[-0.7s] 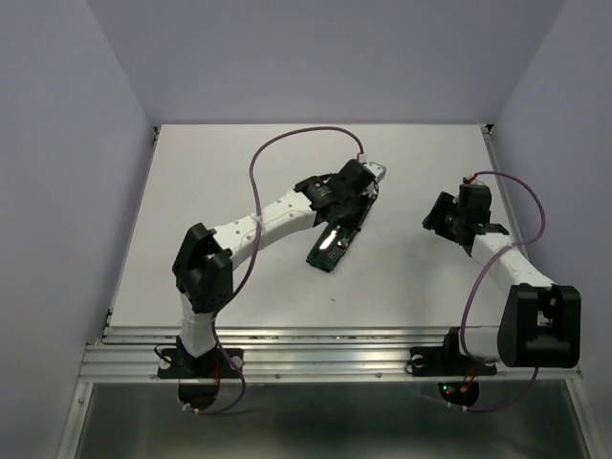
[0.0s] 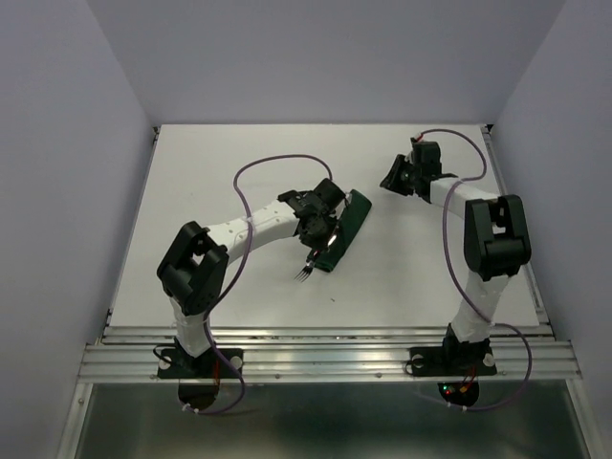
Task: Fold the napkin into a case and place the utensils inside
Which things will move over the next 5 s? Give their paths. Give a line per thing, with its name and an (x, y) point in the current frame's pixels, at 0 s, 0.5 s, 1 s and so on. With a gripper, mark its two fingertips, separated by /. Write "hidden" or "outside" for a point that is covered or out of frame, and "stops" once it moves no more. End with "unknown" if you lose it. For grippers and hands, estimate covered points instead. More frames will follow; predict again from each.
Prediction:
silver fork: (319, 252) (321, 252) (323, 252) (325, 251) (330, 247) (335, 241) (339, 236) (339, 234) (338, 235) stops
robot's left gripper: (322, 250)/(323, 251) (321, 255)/(322, 255) (321, 259)/(322, 260) (329, 254)/(330, 255) (334, 251)/(335, 251) (339, 245)/(340, 246) (342, 241)/(343, 241) (342, 240)/(344, 241) (335, 241)/(344, 243) (330, 242)/(337, 245) (329, 246)/(337, 249)
robot's right gripper: (382, 184)/(386, 186) (365, 184)/(368, 184) (359, 186)/(361, 187) (357, 187)/(359, 188) (356, 191)/(358, 191) (356, 191)/(359, 192) (356, 193)/(358, 193) stops

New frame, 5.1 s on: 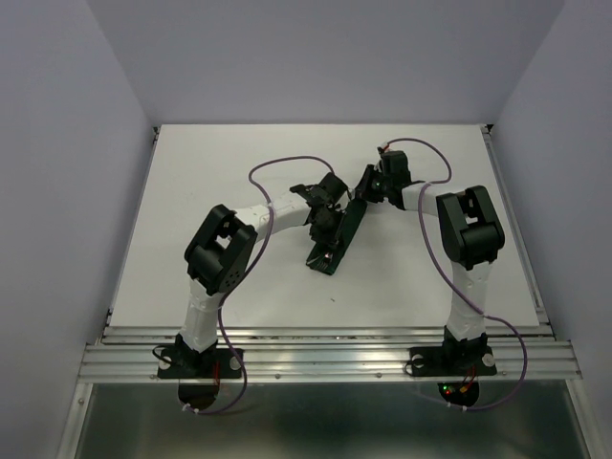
robot's left gripper: (331, 247)/(337, 249) (331, 248)/(337, 250) (333, 250)/(338, 251) (334, 250)/(337, 251) (339, 246)/(341, 247) (339, 245)/(341, 245) (337, 243)/(343, 245) (335, 234)/(344, 237) (317, 219)/(327, 222) (317, 211)/(325, 212) (293, 209)/(301, 210)
robot's right gripper: (352, 195)/(354, 196) (352, 195)/(354, 196) (352, 195)/(354, 196) (351, 196)/(353, 196) (351, 196)/(353, 196) (350, 196)/(351, 197) (350, 197)/(352, 197) (350, 193)/(359, 196) (394, 178)/(412, 186) (345, 201)/(349, 202) (334, 200)/(337, 200)

